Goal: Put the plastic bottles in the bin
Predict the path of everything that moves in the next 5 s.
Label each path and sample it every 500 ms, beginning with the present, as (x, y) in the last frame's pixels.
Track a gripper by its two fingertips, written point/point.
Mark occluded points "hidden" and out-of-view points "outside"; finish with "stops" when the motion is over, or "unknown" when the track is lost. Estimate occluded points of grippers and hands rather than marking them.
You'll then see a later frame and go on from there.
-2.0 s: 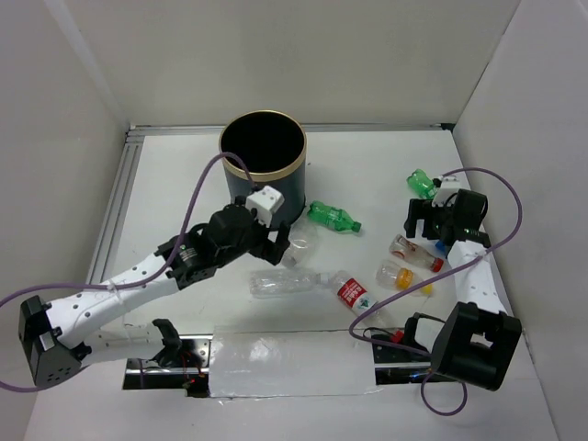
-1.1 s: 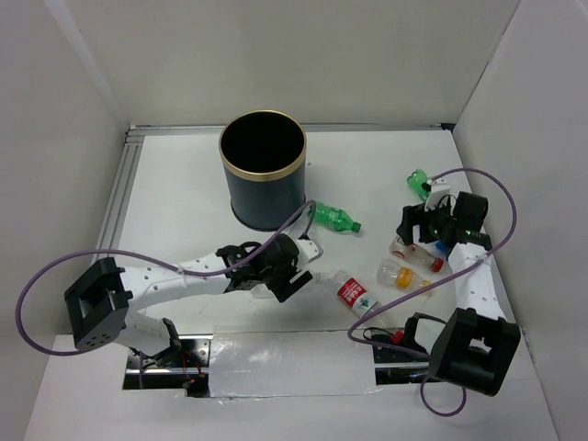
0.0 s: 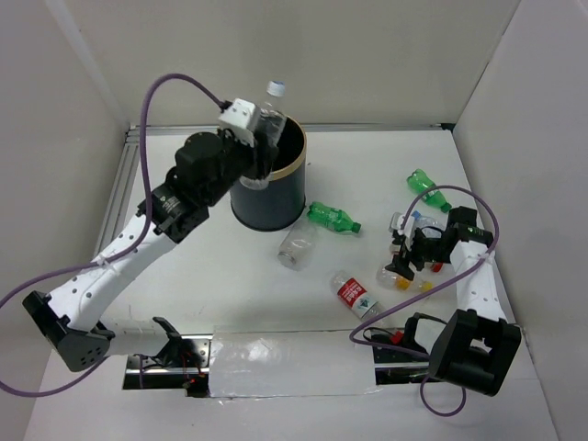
tall clear bottle with white cap: (265, 136) (251, 125) hidden (275, 166) stops
wide clear bottle: (299, 243) (299, 243) (299, 243) (299, 243) (299, 243) (299, 243) (308, 230) (277, 139) hidden (256, 166) (256, 166)
orange-label bottle with yellow cap: (402, 277) (403, 277) (406, 277) (399, 212) (339, 163) (257, 164) hidden hidden hidden hidden hidden
green bottle: (333, 218) (333, 218) (333, 218) (333, 218) (333, 218) (333, 218) (333, 218) (333, 218) (333, 218) (335, 204) (333, 136)
robot's left gripper: (262, 142)/(279, 148) (235, 137)/(257, 136) (258, 164)/(289, 178) (283, 227)/(307, 244) (280, 237)/(304, 253) (279, 244)/(301, 257) (285, 236)/(308, 250) (251, 140)/(282, 141) (243, 152)/(279, 156) (280, 263)/(288, 263) (302, 288)/(324, 276)
robot's right gripper: (385, 267)/(392, 243) (390, 285)/(393, 257) (391, 291)/(393, 264) (393, 246)/(396, 226) (297, 138)/(299, 112) (248, 142)/(252, 112) (372, 129)/(377, 125) (359, 218)/(376, 198) (328, 225)/(339, 202) (331, 224)/(338, 210) (323, 126)/(334, 103)

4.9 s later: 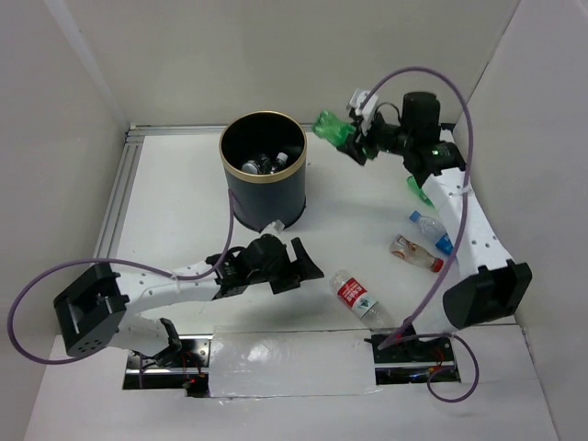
green bottle: (341, 134) (278, 147) hidden hidden hidden hidden hidden hidden hidden hidden hidden
large red-label bottle: (359, 300) (359, 300) (366, 299) (349, 271) (289, 145) (250, 153) (265, 160) (260, 160) (260, 160) (269, 158) (271, 158)
small bottle with red cap: (415, 253) hidden (415, 253) (415, 253) (415, 253) (416, 253) (415, 253) (367, 163) (263, 127) (250, 157) (248, 163)
robot's left gripper: (300, 284)/(322, 274) (318, 288)/(339, 273) (352, 293)/(365, 284) (344, 263)/(353, 260) (262, 130)/(273, 125) (221, 131)/(245, 123) (230, 151)/(264, 151) (267, 260)/(291, 274) (267, 269)/(292, 281) (272, 269)/(298, 279) (302, 263)/(325, 275)
robot's right gripper: (336, 148)/(347, 128) (241, 135)/(251, 103) (344, 166)/(367, 141) (413, 209)/(434, 201) (401, 239)/(424, 223) (394, 259)/(413, 240) (399, 261)/(407, 252) (347, 154)/(353, 141) (250, 131)/(254, 115) (340, 112)/(354, 100) (420, 231)/(447, 215)

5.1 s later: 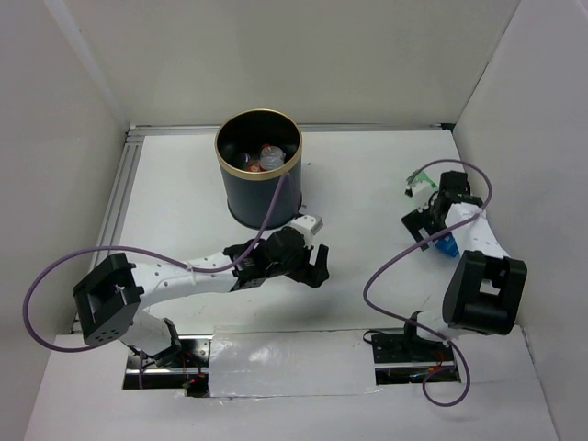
blue-label bottle: (446, 240) (458, 224) (460, 221) (461, 219) (456, 211) (410, 175) (341, 132) (267, 128) (256, 150) stops
robot's left gripper: (305, 263)/(328, 275) (304, 263)/(328, 275) (297, 265)/(321, 276) (297, 265)/(321, 276) (300, 266)/(324, 277) (292, 270)/(316, 280) (274, 274)/(298, 283) (267, 271)/(292, 279) (268, 271)/(294, 280) (283, 268)/(308, 278) (282, 270)/(307, 280)
robot's right gripper: (421, 246)/(446, 230) (421, 251)/(443, 233) (430, 231)/(450, 211) (441, 229)/(461, 209) (455, 228)/(468, 214) (420, 211)/(422, 200) (309, 102)/(314, 89) (250, 119)/(262, 93) (381, 114)/(386, 110) (416, 191)/(432, 170) (422, 191)/(430, 177)

